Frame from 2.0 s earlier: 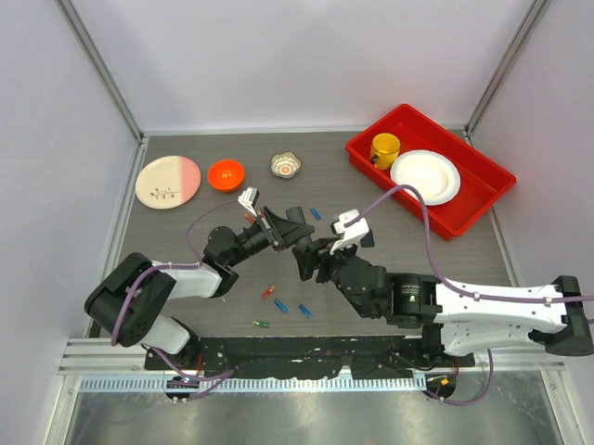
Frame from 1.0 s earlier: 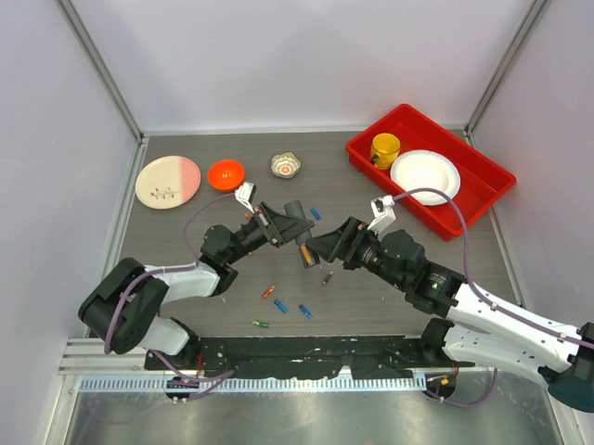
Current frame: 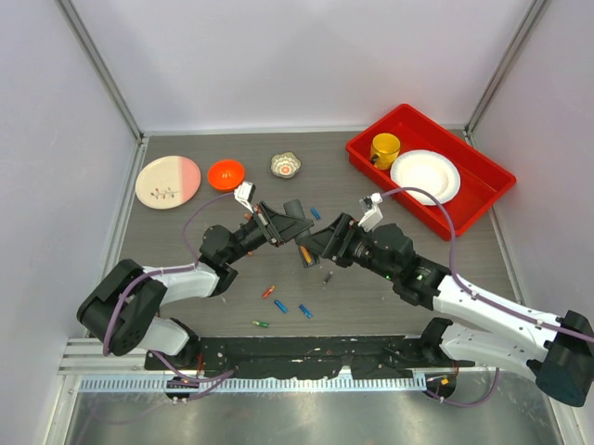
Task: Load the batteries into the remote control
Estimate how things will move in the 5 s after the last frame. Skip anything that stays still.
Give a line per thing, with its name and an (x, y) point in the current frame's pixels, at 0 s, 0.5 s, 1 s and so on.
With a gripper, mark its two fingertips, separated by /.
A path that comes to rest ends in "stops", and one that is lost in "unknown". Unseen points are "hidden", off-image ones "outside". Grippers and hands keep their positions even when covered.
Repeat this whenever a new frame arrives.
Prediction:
robot's right gripper: (301, 240)/(315, 247) (301, 241)/(313, 248) (301, 242)/(313, 249) (302, 242)/(311, 248) (303, 242)/(315, 250) (304, 242)/(318, 249) (311, 236)/(329, 239) (313, 246)/(329, 249) (311, 247)/(327, 250) (311, 247)/(327, 250) (320, 237)/(340, 239)

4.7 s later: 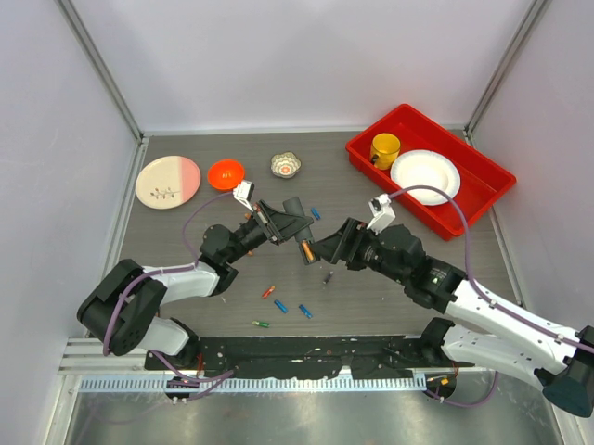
robot's right gripper: (313, 245)/(331, 249) (320, 227)/(342, 226) (304, 246)/(329, 235) (298, 252)/(321, 241) (299, 251)/(319, 241) (297, 249)/(319, 239) (295, 250)/(317, 239) stops

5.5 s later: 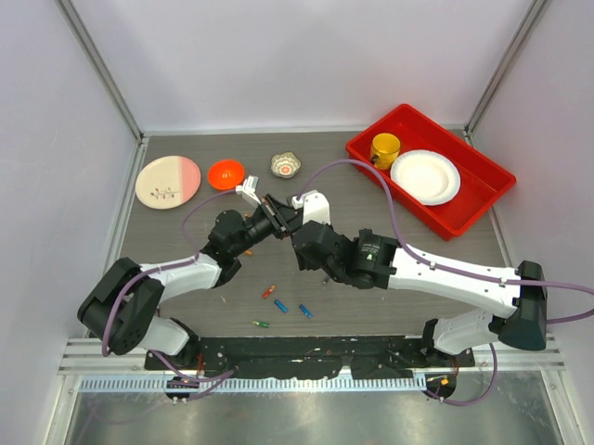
black remote control: (304, 227) (304, 227) (304, 227) (304, 226) (304, 224) (303, 222) (303, 222) (305, 216) (307, 207) (308, 194) (310, 189)
orange battery: hidden hidden hidden hidden hidden hidden hidden hidden (313, 224) (315, 212) (316, 207)
robot's left gripper: (314, 214)/(315, 213) (314, 215)/(314, 213) (313, 215)/(314, 213) (313, 214)/(314, 213) (313, 211)/(314, 210) (312, 207)/(312, 206) (313, 208)/(313, 206) (314, 208)/(315, 207) (313, 192)/(313, 191) (317, 178)/(316, 177) (319, 174)/(318, 173)
robot's right gripper: (298, 250)/(314, 243) (303, 248)/(313, 244) (304, 247)/(312, 244) (299, 249)/(316, 242) (303, 245)/(313, 241) (298, 242)/(316, 235) (293, 236)/(317, 227) (310, 211)/(340, 206) (325, 207)/(345, 216) (323, 197)/(335, 207) (315, 190)/(328, 200)

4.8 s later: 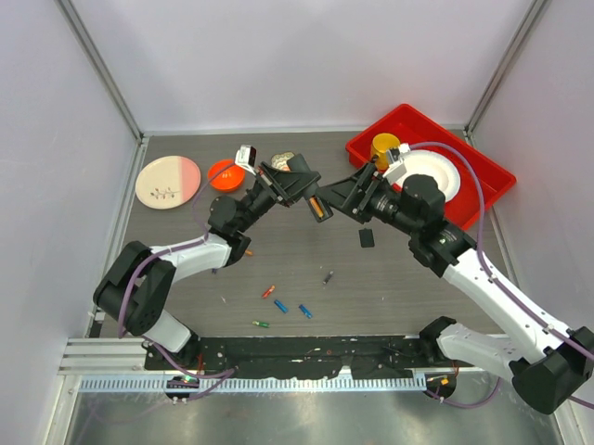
robot's right gripper: (318, 191)/(330, 201) (314, 193)/(327, 204) (312, 195)/(325, 205) (312, 194)/(325, 205) (312, 192)/(325, 202) (309, 193)/(322, 203) (309, 195)/(322, 204) (310, 197)/(321, 206) (310, 199)/(321, 207) (312, 202)/(321, 209) (314, 204)/(319, 208)

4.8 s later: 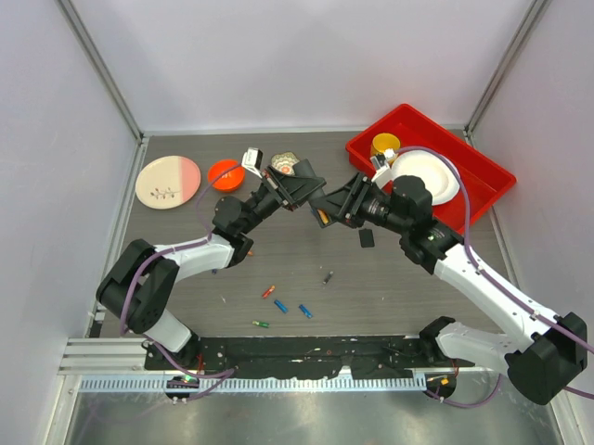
black remote control: (315, 194) (313, 192) (312, 191) (312, 192) (312, 192) (312, 192) (311, 192) (311, 192) (304, 198) (295, 215) (289, 235)
orange battery: (322, 215) (321, 214) (321, 213) (320, 212) (319, 212) (319, 212) (319, 212) (318, 212) (311, 216) (301, 233) (292, 253)
robot's left gripper: (323, 179)/(322, 178) (323, 180)/(322, 178) (321, 177)/(320, 176) (321, 178)/(320, 177) (321, 178)/(320, 177) (321, 178)/(320, 177) (321, 178)/(320, 177) (321, 178)/(320, 177) (313, 182)/(313, 181) (294, 214)/(293, 212) (296, 227)/(296, 226)
robot's right gripper: (313, 203)/(319, 208) (314, 204)/(317, 207) (311, 203)/(322, 211) (320, 200)/(329, 205) (319, 208)/(326, 212) (319, 207)/(325, 210) (319, 208)/(322, 210) (316, 208)/(323, 212) (335, 195)/(348, 201) (342, 232)/(358, 236) (316, 231)/(326, 235)

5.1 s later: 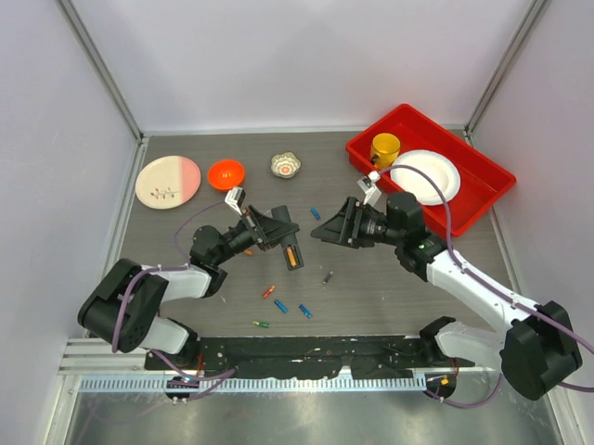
black remote control: (288, 238) (289, 237) (289, 237) (289, 236) (290, 236) (288, 236) (288, 235) (285, 239) (276, 250) stops
orange battery: (291, 256) (292, 255) (292, 255) (292, 255) (293, 254) (292, 253) (291, 253) (288, 257) (280, 270) stops
robot's left gripper: (297, 226)/(297, 225) (299, 226)/(298, 224) (299, 225)/(298, 224) (299, 225)/(298, 224) (299, 224)/(299, 223) (299, 224)/(298, 223) (298, 224)/(298, 222) (296, 223)/(296, 222) (286, 238)/(286, 237) (281, 240)/(280, 240) (283, 241)/(282, 240)
robot's right gripper: (312, 234)/(322, 238) (295, 251)/(304, 252) (290, 256)/(297, 257) (290, 255)/(296, 256) (291, 259)/(295, 259) (289, 260)/(291, 260) (285, 258)/(293, 258) (332, 207)/(346, 210) (323, 219)/(341, 220) (314, 212)/(329, 211) (316, 215)/(324, 214)

